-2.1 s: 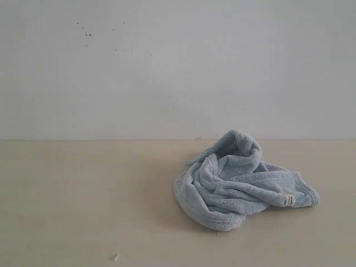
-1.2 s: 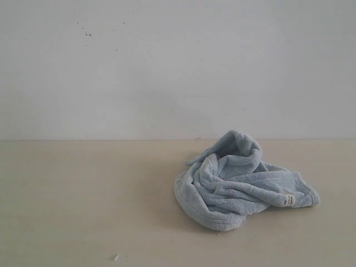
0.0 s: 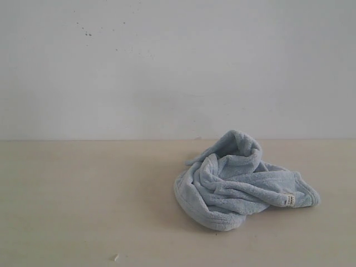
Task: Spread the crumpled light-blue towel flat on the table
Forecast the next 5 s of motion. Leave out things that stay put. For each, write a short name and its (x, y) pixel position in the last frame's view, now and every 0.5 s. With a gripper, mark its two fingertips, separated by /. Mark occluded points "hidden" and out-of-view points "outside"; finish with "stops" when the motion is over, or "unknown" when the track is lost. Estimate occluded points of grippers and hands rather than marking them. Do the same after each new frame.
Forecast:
light-blue towel: (239, 185) (239, 185) (239, 185) (239, 185) (239, 185) (241, 185) (247, 187) (269, 181) (314, 164) (311, 203) (296, 226)
robot's right gripper: outside outside outside (295, 159)/(296, 159) (282, 165)/(306, 161) (271, 178)/(293, 176) (285, 182)/(287, 182) (314, 141)/(316, 141) outside outside outside

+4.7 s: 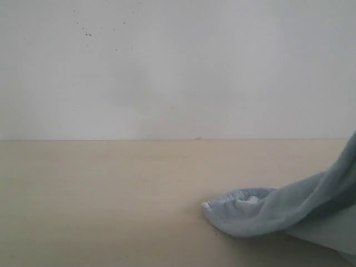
light-blue towel: (303, 210) (292, 236) stops
robot's left gripper: outside outside outside outside outside outside outside outside (28, 177)/(33, 176) (148, 202)/(153, 204) (187, 236)/(191, 238)

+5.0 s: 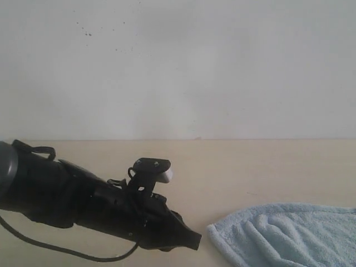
light-blue towel: (290, 236) (290, 236) (290, 236) (290, 236) (291, 236) (273, 233) (208, 230) (116, 236) (82, 244) (282, 251) hidden
robot's left gripper: (187, 236)/(191, 238) (193, 227)/(200, 229) (194, 226)/(216, 233) (203, 230)/(225, 234) (215, 237)/(217, 237) (200, 204)/(202, 205) (111, 162)/(113, 163) (7, 174)/(9, 175) outside outside outside

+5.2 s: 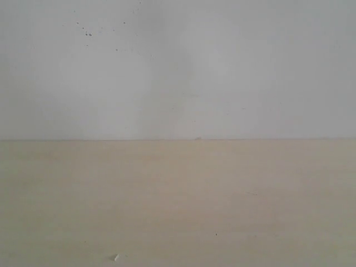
robot's right gripper: outside (291, 163)/(292, 161) outside outside outside outside outside outside outside outside outside

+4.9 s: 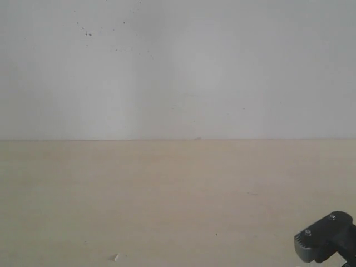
light-blue towel: hidden (328, 264) hidden hidden hidden hidden hidden (279, 265) (285, 248) (314, 247) (305, 247)
robot's right gripper: outside outside outside outside outside outside outside outside (282, 246)/(282, 245) outside outside

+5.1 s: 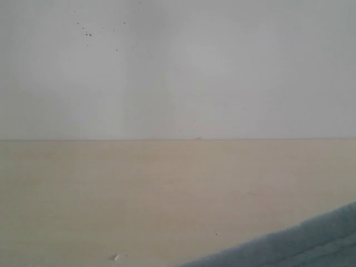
light-blue towel: (300, 246) (340, 260) (306, 240) (186, 225) (186, 226) (186, 227) (187, 227) (189, 230) stops
robot's left gripper: outside outside outside outside outside outside outside outside outside outside/(9, 202) (8, 209)/(22, 217)
robot's right gripper: outside outside (333, 194)/(334, 194) (292, 135)/(322, 127) (336, 219)/(336, 219) (343, 230)/(343, 230) (339, 254)/(339, 254) outside outside outside outside

